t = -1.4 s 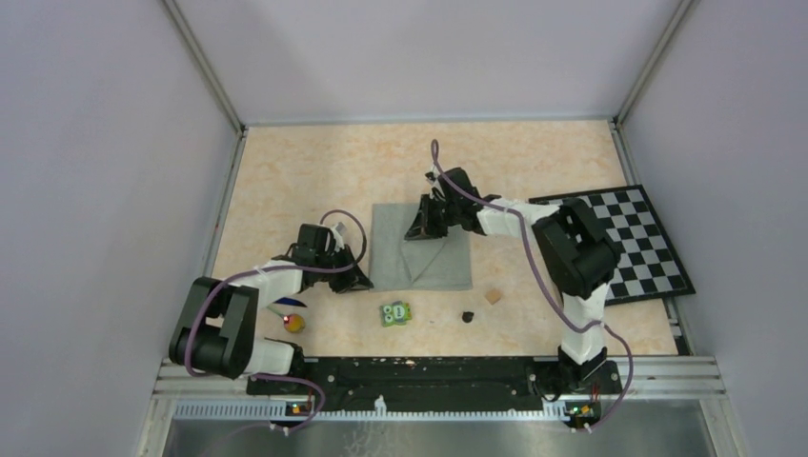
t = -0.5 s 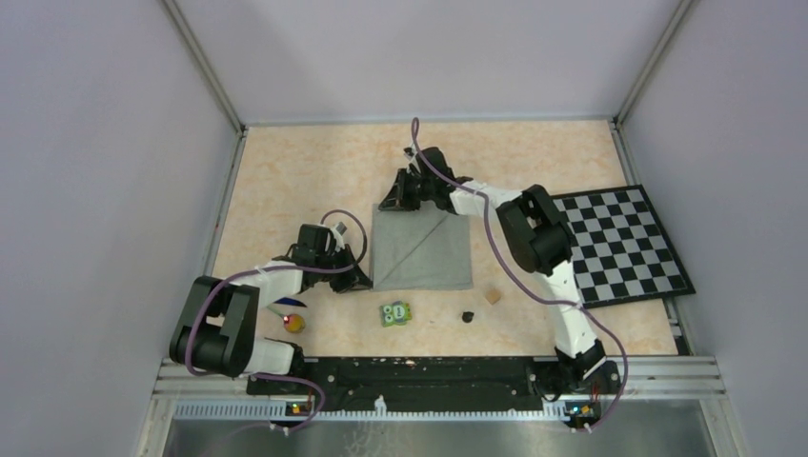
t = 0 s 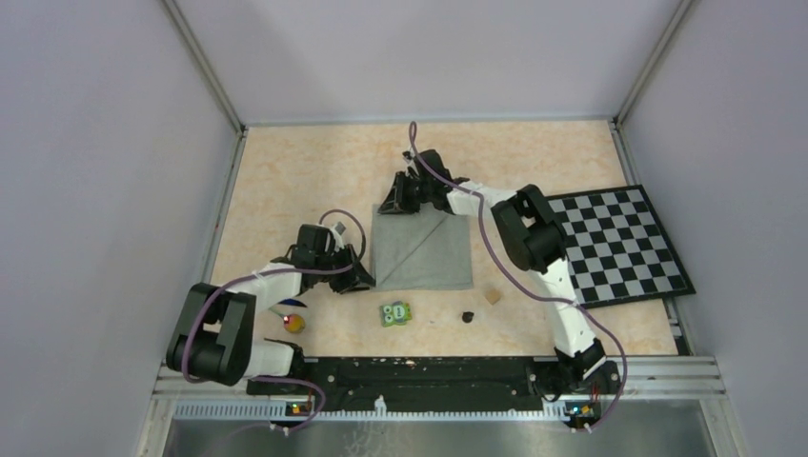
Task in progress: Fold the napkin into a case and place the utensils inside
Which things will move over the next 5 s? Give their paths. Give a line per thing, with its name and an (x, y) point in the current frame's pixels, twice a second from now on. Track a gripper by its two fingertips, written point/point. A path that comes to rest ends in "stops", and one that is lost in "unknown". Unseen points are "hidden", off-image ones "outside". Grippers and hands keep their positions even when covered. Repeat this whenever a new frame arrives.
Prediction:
grey cloth napkin: (422, 246) (422, 246) (422, 246) (422, 246) (421, 246) (420, 246) (421, 241) (422, 227) stops
robot's left gripper: (368, 287)/(375, 283) (362, 275)/(374, 268) (382, 280)/(385, 279) (380, 279)/(380, 279) (375, 275)/(380, 272) (367, 219)/(387, 214) (370, 218)/(380, 214) (353, 218)/(368, 207) (307, 207)/(324, 193) (306, 226)/(323, 211) (309, 229)/(323, 214)
robot's right gripper: (379, 212)/(382, 212) (385, 201)/(397, 204) (413, 201)/(422, 206) (438, 199)/(446, 205) (454, 185)/(465, 191) (433, 233)/(443, 236) (448, 257)/(452, 259) (442, 218)/(459, 218) (377, 260)/(390, 253) (380, 267)/(392, 260) (378, 272)/(389, 265)

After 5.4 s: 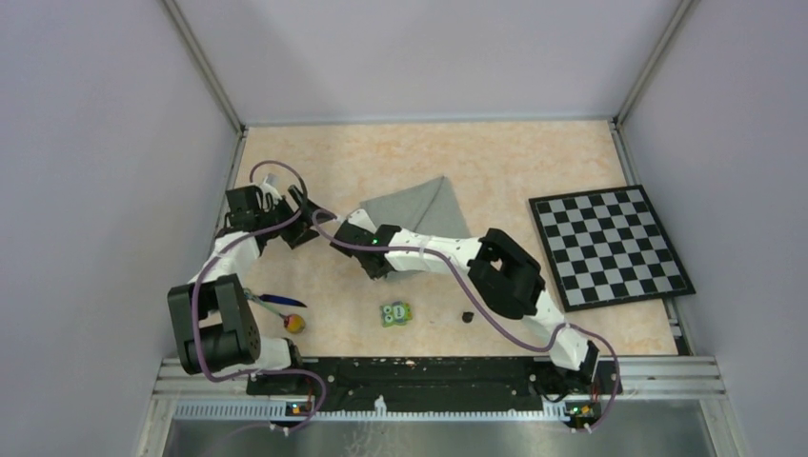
grey cloth napkin: (417, 228) (427, 222) (424, 225) (423, 225) (422, 226) (419, 227) (418, 227) (330, 236) (335, 246) (367, 241) (375, 239)
robot's left gripper: (319, 232)/(333, 215) (362, 243)/(370, 224) (374, 231)/(381, 213) (374, 219)/(376, 215) (374, 219)/(374, 219) (375, 219)/(375, 219) (374, 219)/(374, 219) (300, 195)/(300, 195) (355, 191)/(355, 191) (405, 177)/(420, 173) (375, 195)/(400, 193)
robot's right gripper: (384, 265)/(385, 265) (400, 260)/(401, 260) (395, 258)/(395, 258) (394, 259)/(395, 259) (391, 267)/(402, 257) (384, 268)/(397, 256) (393, 260)/(393, 260) (316, 248)/(316, 248) (360, 244)/(360, 244) (420, 256)/(426, 258) (417, 265)/(431, 264)

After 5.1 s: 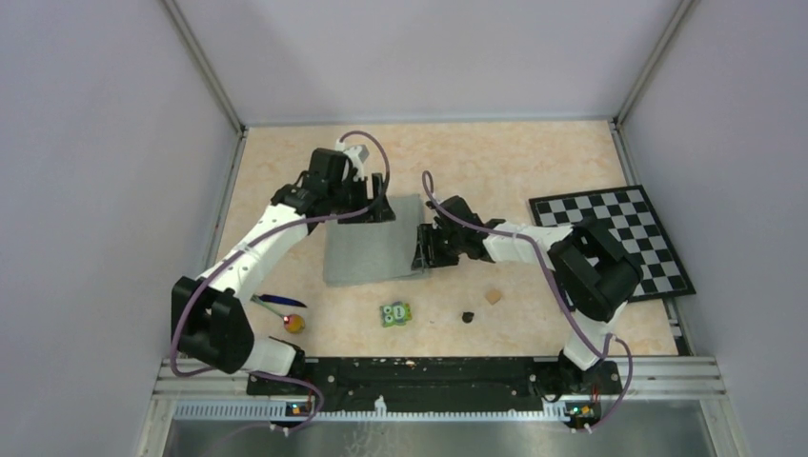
grey cloth napkin: (375, 239) (377, 241) (382, 243) (386, 244) (390, 246) (390, 246) (393, 244) (394, 243) (403, 239) (413, 234) (414, 234)
robot's left gripper: (369, 217)/(394, 216) (362, 242)/(387, 240) (353, 249)/(379, 245) (356, 235)/(375, 224) (358, 210)/(373, 197) (347, 207)/(362, 193) (339, 205)/(356, 190) (342, 210)/(360, 198) (349, 225)/(367, 216) (323, 230)/(343, 215) (311, 236)/(330, 218)
robot's right gripper: (414, 266)/(428, 264) (425, 267)/(427, 267) (425, 268)/(435, 268) (437, 271)/(438, 271) (427, 230)/(442, 231) (403, 206)/(415, 210) (415, 201)/(429, 203) (422, 255)/(428, 254) (456, 224)/(466, 223) (406, 264)/(423, 246) (405, 289)/(419, 271)

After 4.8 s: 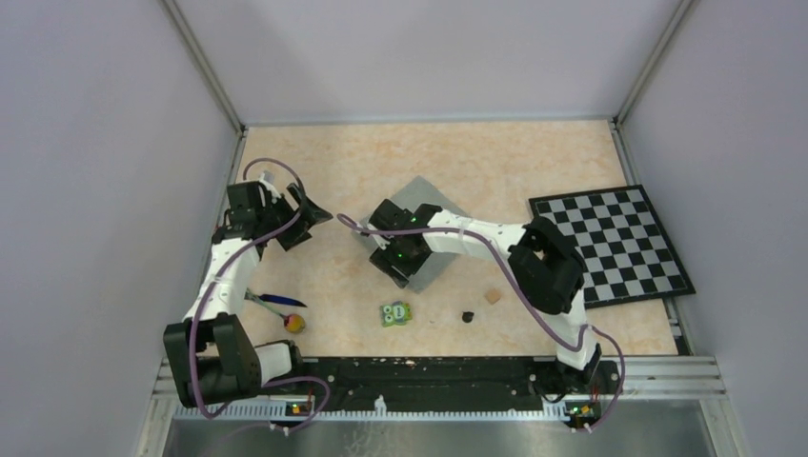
robot's left gripper: (312, 234)/(330, 216) (314, 241)/(333, 222) (326, 240)/(341, 220) (365, 248)/(375, 222) (369, 238)/(374, 218) (360, 222)/(360, 221) (377, 205)/(377, 205) (384, 211)/(384, 211) (385, 209)/(385, 209) (383, 212)/(397, 202) (381, 200)/(386, 197)
robot's right gripper: (401, 285)/(415, 267) (409, 285)/(420, 271) (415, 273)/(415, 272) (416, 266)/(416, 265) (413, 262)/(413, 262) (410, 271)/(411, 271) (419, 272)/(419, 272) (426, 271)/(431, 271) (419, 260)/(436, 254) (433, 250)/(433, 250) (434, 246)/(434, 246)

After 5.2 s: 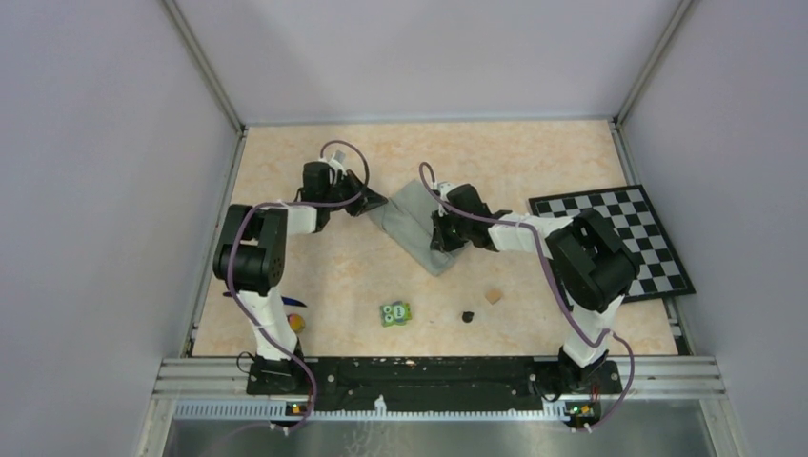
robot's left gripper: (387, 199)/(387, 199) (391, 207)/(391, 207) (390, 205)/(390, 205) (390, 204)/(390, 204) (390, 201)/(394, 196) (393, 193)/(395, 191) (386, 185)/(394, 179) (374, 182)/(388, 175) (376, 222)/(385, 215) (376, 218)/(385, 212) (378, 205)/(387, 199)
robot's right gripper: (433, 246)/(433, 246) (430, 241)/(438, 237) (375, 233)/(384, 231) (408, 260)/(416, 260) (426, 251)/(435, 251) (417, 238)/(422, 239) (393, 267)/(401, 268) (431, 215)/(445, 216) (422, 258)/(431, 256) (420, 259)/(426, 257) (423, 263)/(425, 263)

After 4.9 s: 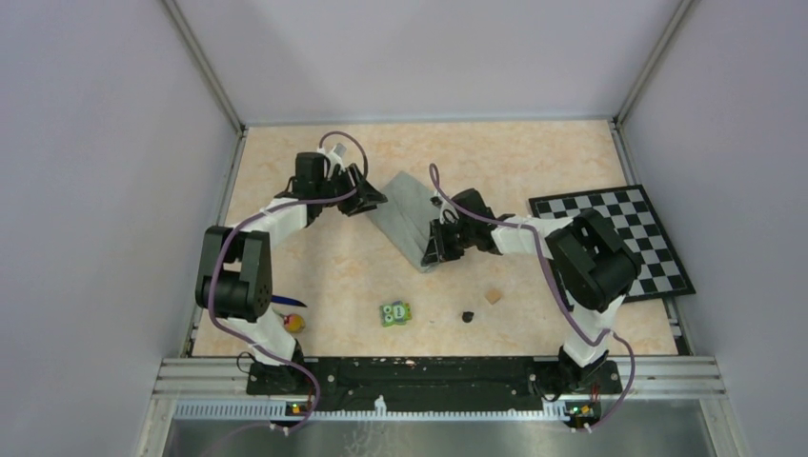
grey cloth napkin: (415, 220) (414, 219) (412, 218) (412, 217) (412, 214) (412, 210) (412, 206) stops
robot's left gripper: (378, 205)/(387, 199) (380, 204)/(390, 197) (377, 183)/(395, 181) (380, 196)/(388, 197) (380, 192)/(380, 192) (378, 188)/(380, 188) (364, 181)/(382, 180) (381, 196)/(382, 196) stops
robot's right gripper: (422, 263)/(425, 263) (431, 242)/(431, 241) (434, 241)/(434, 241) (433, 240)/(433, 240) (434, 240)/(434, 240) (439, 231)/(439, 231) (440, 230)/(440, 230) (440, 229)/(440, 229) (416, 215)/(424, 213) (407, 229)/(413, 229) (439, 223)/(449, 222)

